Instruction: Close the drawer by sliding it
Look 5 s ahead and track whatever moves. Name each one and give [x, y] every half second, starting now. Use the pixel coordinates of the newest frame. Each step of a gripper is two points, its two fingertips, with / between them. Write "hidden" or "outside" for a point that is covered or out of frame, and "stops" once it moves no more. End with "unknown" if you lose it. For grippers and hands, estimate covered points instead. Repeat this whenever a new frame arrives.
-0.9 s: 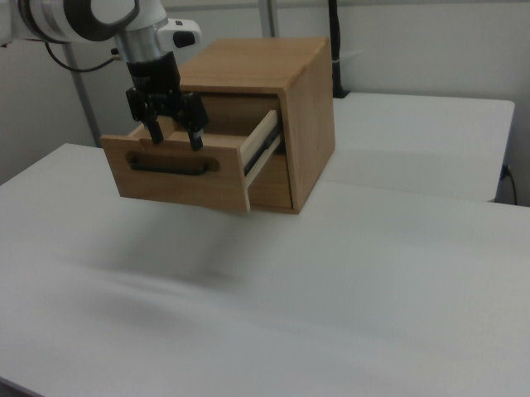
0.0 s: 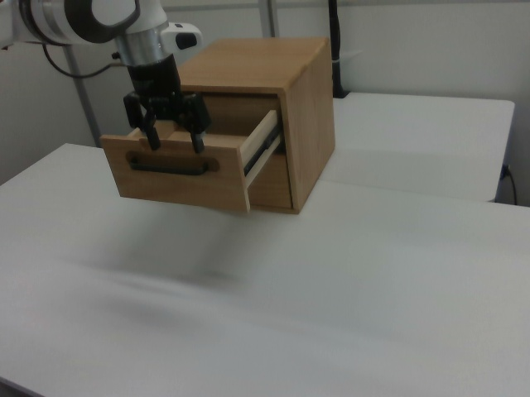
wooden drawer with black handle: [194, 156] [194, 156] [194, 156] [202, 146] [212, 135] [219, 127] [224, 122] stops
gripper: [199, 150]/[160, 147] [194, 171]/[156, 175] [167, 188]/[164, 188] [178, 170]/[177, 170] [201, 147]/[201, 147] [226, 125]/[226, 125] [230, 124]/[230, 123] [211, 143]/[211, 143] [164, 150]/[163, 150] [165, 153]/[162, 152] [190, 153]/[156, 148]

